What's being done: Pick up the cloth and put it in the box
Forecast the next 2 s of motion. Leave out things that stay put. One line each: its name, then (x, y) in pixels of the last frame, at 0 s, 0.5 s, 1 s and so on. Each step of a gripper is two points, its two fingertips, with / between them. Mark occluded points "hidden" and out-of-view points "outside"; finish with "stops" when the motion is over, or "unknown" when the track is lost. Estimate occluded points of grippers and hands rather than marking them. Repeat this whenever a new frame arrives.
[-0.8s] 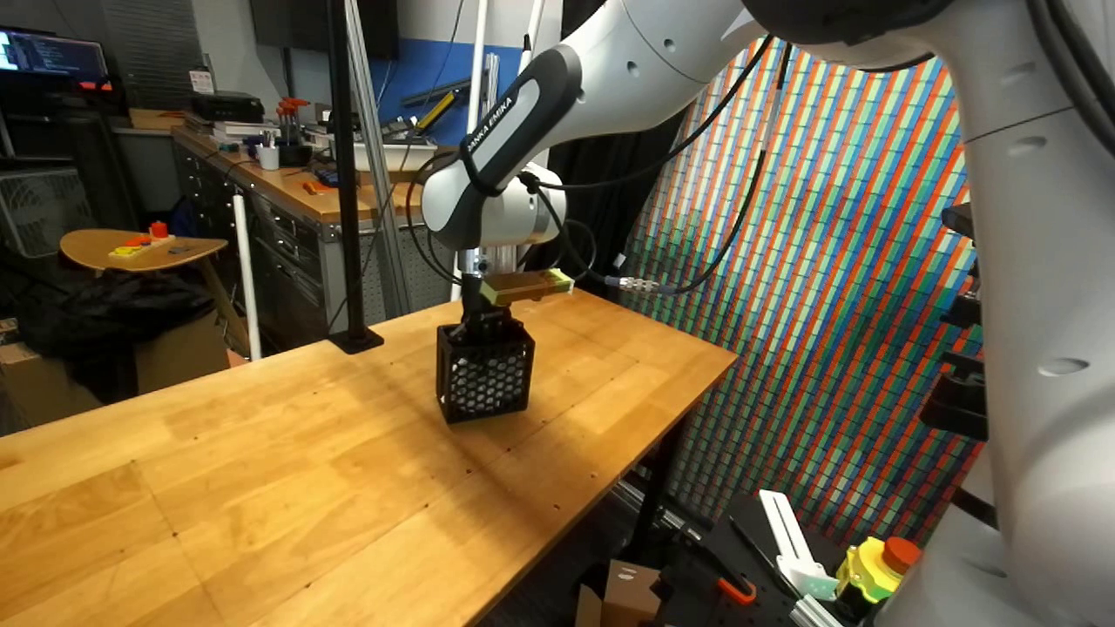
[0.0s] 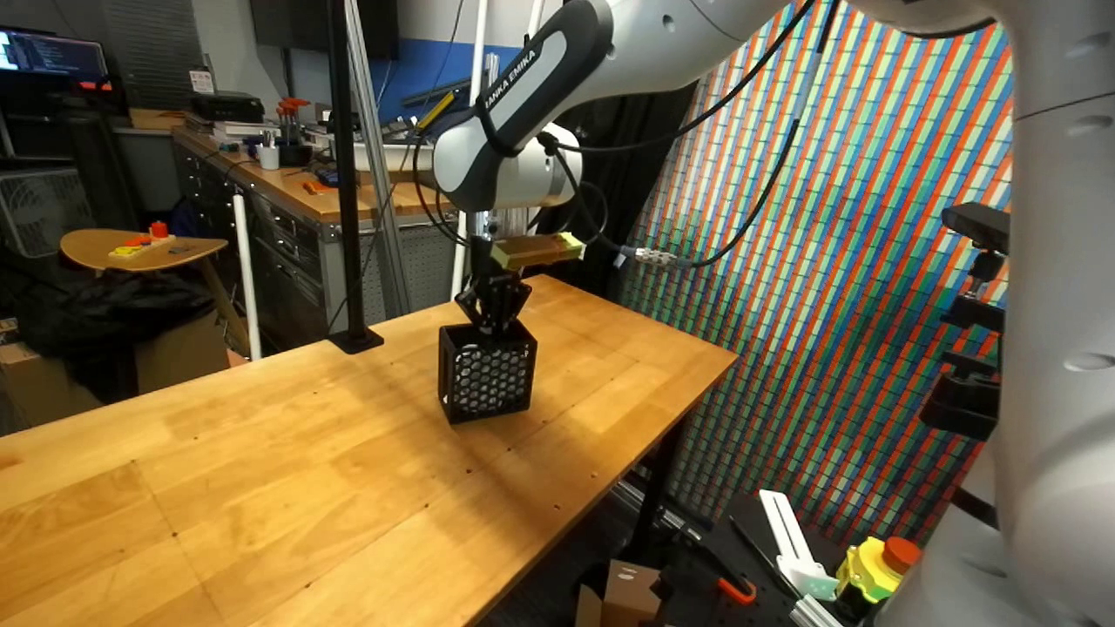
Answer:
gripper: (499, 344)/(493, 345) (503, 291)/(498, 293) (499, 263)/(494, 264) (491, 255)/(479, 257) (494, 254)/(474, 257)

